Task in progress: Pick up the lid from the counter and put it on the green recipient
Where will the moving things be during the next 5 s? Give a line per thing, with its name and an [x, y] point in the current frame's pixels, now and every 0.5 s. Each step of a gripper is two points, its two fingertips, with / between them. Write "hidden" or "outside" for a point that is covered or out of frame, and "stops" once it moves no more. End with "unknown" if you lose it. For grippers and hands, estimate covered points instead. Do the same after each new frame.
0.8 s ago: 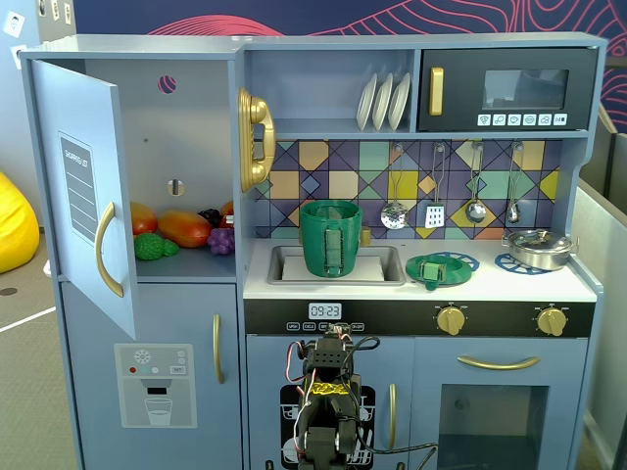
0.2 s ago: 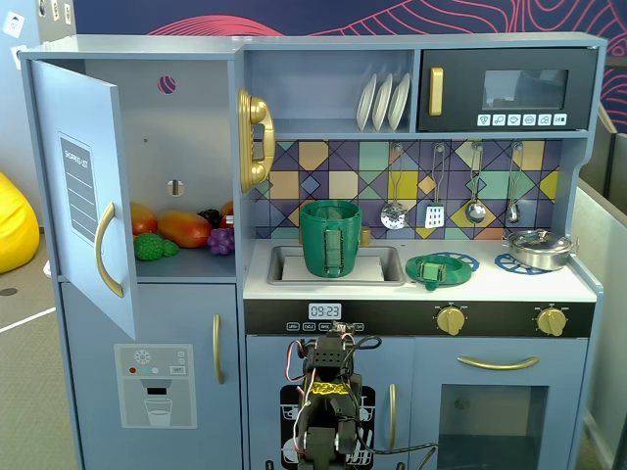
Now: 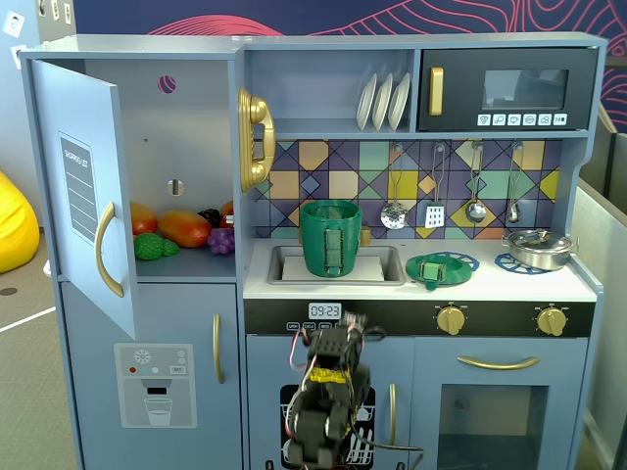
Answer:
green round lid: [439, 270] [439, 270] [439, 270] [439, 270] [439, 270] [435, 254] [429, 227] [387, 191] [347, 190] [327, 193] [327, 199]
black robot gripper: [341, 339]/[348, 339] [401, 301]/[419, 304] [423, 287]/[448, 292] [429, 280]/[447, 284] [434, 273]/[447, 276] [431, 255]/[442, 258] [423, 229]/[435, 232] [383, 195]/[395, 197] [344, 194]/[357, 194] [328, 197]/[340, 197] [328, 201]/[340, 201]

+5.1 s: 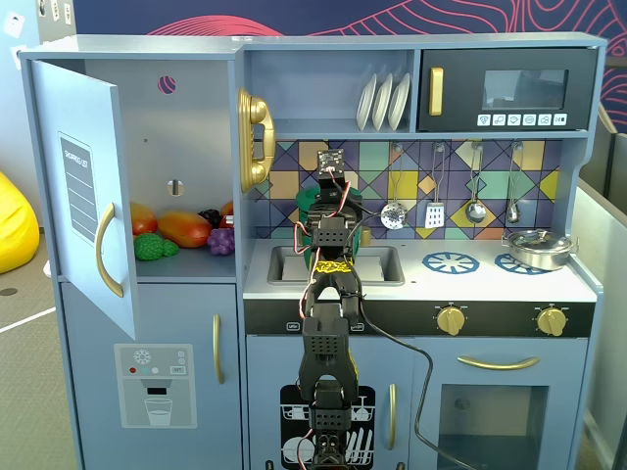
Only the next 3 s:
black robot gripper: [328, 202]/[341, 202] [331, 207]/[344, 207] [333, 209]/[350, 209] [332, 204]/[356, 199] [332, 240]/[362, 237] [331, 333]/[339, 333] [331, 353]/[337, 353]

